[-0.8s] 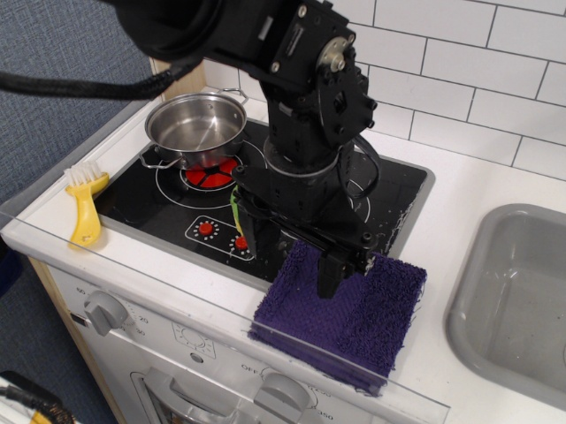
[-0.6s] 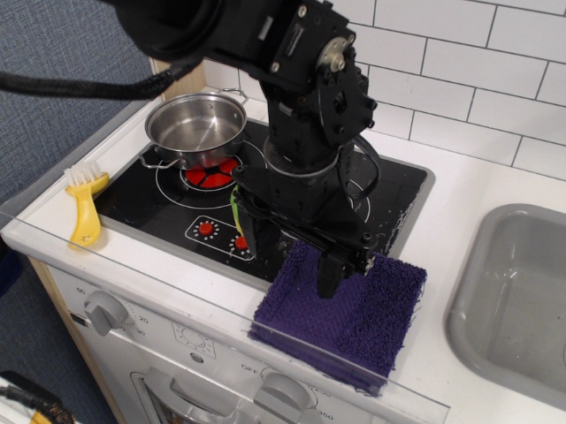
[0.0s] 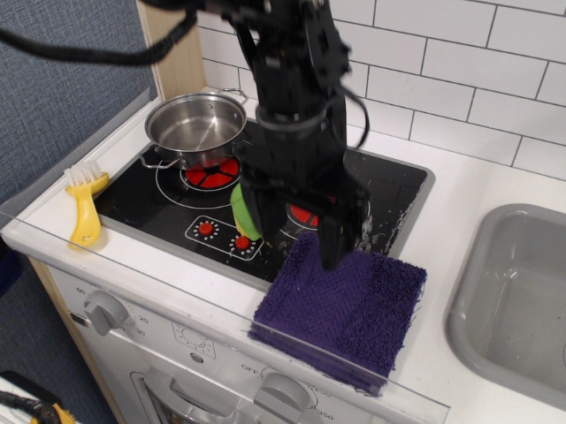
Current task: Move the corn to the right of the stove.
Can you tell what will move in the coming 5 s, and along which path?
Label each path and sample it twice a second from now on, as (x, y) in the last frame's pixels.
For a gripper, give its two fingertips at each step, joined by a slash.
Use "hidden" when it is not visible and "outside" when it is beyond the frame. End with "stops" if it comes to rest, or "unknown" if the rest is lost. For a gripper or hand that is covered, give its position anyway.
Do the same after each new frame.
green and yellow toy corn: (252, 208) (252, 209) (253, 209) (254, 209) (312, 165) (375, 154) (399, 160) (397, 168) (402, 175) (423, 183) (447, 192)
black robot gripper: (264, 239)/(331, 268) (233, 177)/(294, 203) (229, 190)/(281, 212) (226, 200)/(270, 219) (284, 156)/(330, 172) (348, 146)/(395, 161) (371, 154)/(417, 169) (366, 159)/(416, 176) (365, 163)/(421, 182) (365, 158)/(425, 179) (361, 150)/(421, 171)

